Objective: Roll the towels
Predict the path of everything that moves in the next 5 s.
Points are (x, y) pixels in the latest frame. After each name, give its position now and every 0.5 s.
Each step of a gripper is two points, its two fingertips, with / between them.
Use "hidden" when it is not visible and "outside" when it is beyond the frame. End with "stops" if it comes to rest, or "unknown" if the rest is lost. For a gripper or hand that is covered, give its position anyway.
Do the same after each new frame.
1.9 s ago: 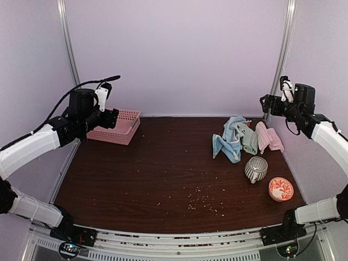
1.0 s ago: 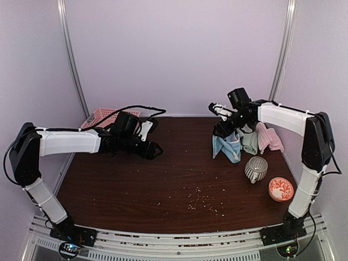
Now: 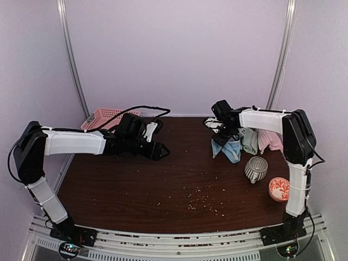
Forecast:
blue polka-dot towel: (228, 143) (211, 110) (179, 82) (207, 173) (208, 175) (210, 174) (209, 174) (209, 176) (204, 176) (194, 174) (194, 174)
green panda towel: (247, 138) (247, 138) (228, 148) (230, 147) (231, 146) (234, 143) (235, 143) (235, 143) (235, 145) stops
plain light blue towel: (234, 128) (232, 127) (223, 126) stops
robot's left gripper: (160, 150)/(169, 153) (152, 146)/(163, 149) (141, 144)/(153, 145) (127, 145)/(140, 146) (177, 167)/(185, 174) (196, 183)/(203, 191) (187, 187)/(193, 195) (193, 187)/(196, 190) (187, 189)/(188, 189) (170, 175)/(172, 176) (170, 176)/(177, 180)
robot's right gripper: (218, 141)/(220, 138) (197, 92)/(197, 92) (202, 21)/(202, 21) (214, 156)/(216, 151) (227, 134)/(229, 133) (235, 143)/(236, 143) (220, 133)/(226, 129) (207, 160)/(215, 152) (207, 147)/(207, 147) (201, 135)/(209, 130) (204, 150)/(211, 145)

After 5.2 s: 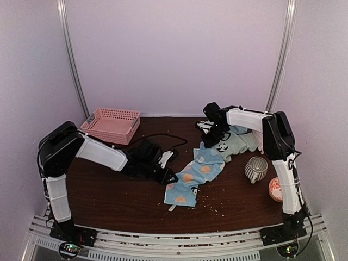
blue polka-dot towel: (194, 175) (180, 115) (177, 177) (176, 191) (176, 191) (176, 191) (178, 185) (182, 167) (174, 128) (180, 164) (176, 174)
robot's left gripper: (176, 179)/(177, 180) (162, 111)/(163, 111) (149, 195)/(152, 207) (153, 184)/(157, 194) (158, 217)/(160, 227) (160, 212)/(161, 215) (158, 209)/(158, 209) (131, 159)/(131, 159) (105, 132)/(105, 133) (103, 135)/(103, 135) (108, 149)/(114, 153)
robot's right gripper: (206, 146)/(206, 146) (202, 100)/(202, 100) (219, 162)/(220, 156) (215, 157)/(218, 152) (213, 158)/(217, 154) (206, 164)/(210, 160) (195, 165)/(197, 163) (211, 120)/(211, 120) (233, 97)/(233, 97) (248, 124)/(248, 124) (221, 142)/(222, 141)

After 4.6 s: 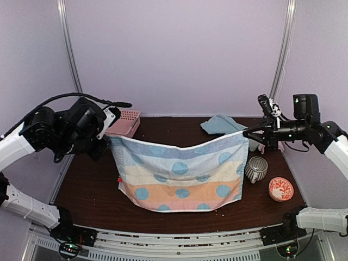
blue polka-dot towel: (179, 173) (175, 174) (171, 174) (171, 174) (171, 178) (171, 193) (171, 193) (171, 192) (171, 191) (172, 191) (178, 189)
robot's left gripper: (106, 140)/(106, 140) (110, 143)/(119, 149) (112, 165)/(116, 166) (115, 192)/(116, 192) (116, 198)/(116, 198) (108, 214)/(108, 215) (123, 193)/(123, 193) (126, 192)/(126, 192) (125, 179)/(125, 179) (125, 176)/(125, 176) (128, 161)/(130, 162)
robot's right gripper: (243, 133)/(243, 133) (216, 136)/(220, 135) (221, 151)/(225, 147) (215, 183)/(215, 182) (217, 193)/(217, 191) (226, 200)/(225, 194) (224, 160)/(225, 159) (224, 144)/(225, 143) (216, 154)/(217, 152) (223, 175)/(224, 173) (229, 173)/(230, 172)

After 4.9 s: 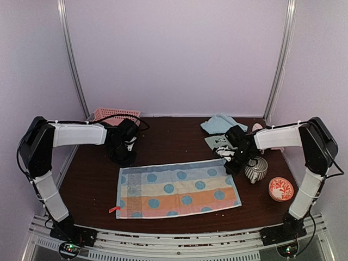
blue polka-dot towel: (177, 189) (183, 190) (183, 190) (183, 190) (183, 190) (183, 190) (183, 190) (183, 190) (183, 190) (183, 190) (184, 184)
robot's left gripper: (127, 164)/(128, 164) (120, 166)/(129, 169) (124, 161)/(132, 162) (127, 165)/(132, 166) (130, 164)/(134, 166) (130, 163)/(136, 165) (131, 164)/(135, 166) (132, 164)/(133, 165) stops
robot's right gripper: (228, 173)/(229, 172) (236, 178)/(237, 177) (232, 167)/(235, 165) (232, 167)/(236, 164) (232, 167)/(236, 165) (232, 167)/(236, 165) (232, 169)/(236, 166) (234, 164)/(238, 161) (231, 163)/(236, 160) (232, 166)/(234, 164) (230, 157)/(231, 157)

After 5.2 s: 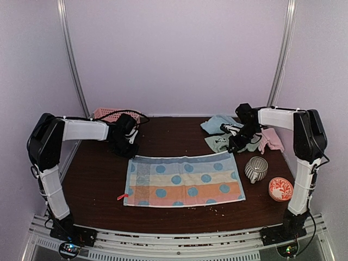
blue polka-dot towel: (184, 181) (181, 172) (180, 175) (180, 178) (180, 182) (180, 186) (180, 189) (180, 191) (180, 191) (179, 190) (179, 179)
robot's left gripper: (133, 156)/(133, 156) (128, 146)/(129, 146) (125, 153)/(125, 153) (124, 161)/(124, 161) (121, 170)/(121, 170) (121, 179)/(122, 179) (121, 188)/(121, 188) (119, 192)/(124, 194) (131, 182)/(131, 182) (127, 183)/(127, 183) (129, 170)/(129, 170)
robot's right gripper: (230, 151)/(230, 151) (231, 143)/(231, 143) (232, 148)/(232, 148) (235, 158)/(235, 158) (239, 166)/(239, 166) (238, 175)/(238, 175) (238, 184)/(238, 184) (240, 190)/(239, 185) (232, 176)/(233, 171) (226, 173)/(227, 171) (223, 160)/(224, 159)

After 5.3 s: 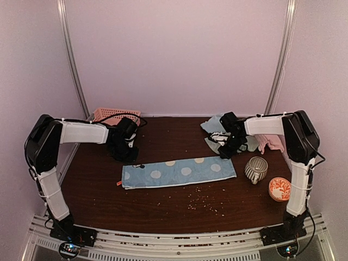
blue polka-dot towel: (178, 172) (178, 173) (177, 174) (176, 176) (176, 176) (176, 176) (176, 176) (177, 175) (182, 172) (186, 168) (176, 173)
robot's left gripper: (132, 161)/(132, 161) (133, 179)/(134, 179) (129, 189)/(129, 189) (127, 185)/(128, 185) (124, 184)/(129, 185) (126, 185)/(128, 186) (126, 186)/(127, 186) (127, 185)/(127, 185) (128, 178)/(128, 178) (128, 180)/(128, 181) (130, 181)/(130, 181)
robot's right gripper: (222, 157)/(224, 155) (225, 161)/(226, 159) (224, 165)/(226, 164) (224, 165)/(228, 162) (226, 165)/(231, 163) (224, 165)/(228, 164) (222, 165)/(224, 164) (226, 163)/(227, 163) (230, 148)/(231, 148) (220, 145)/(220, 145) (193, 163)/(193, 163)

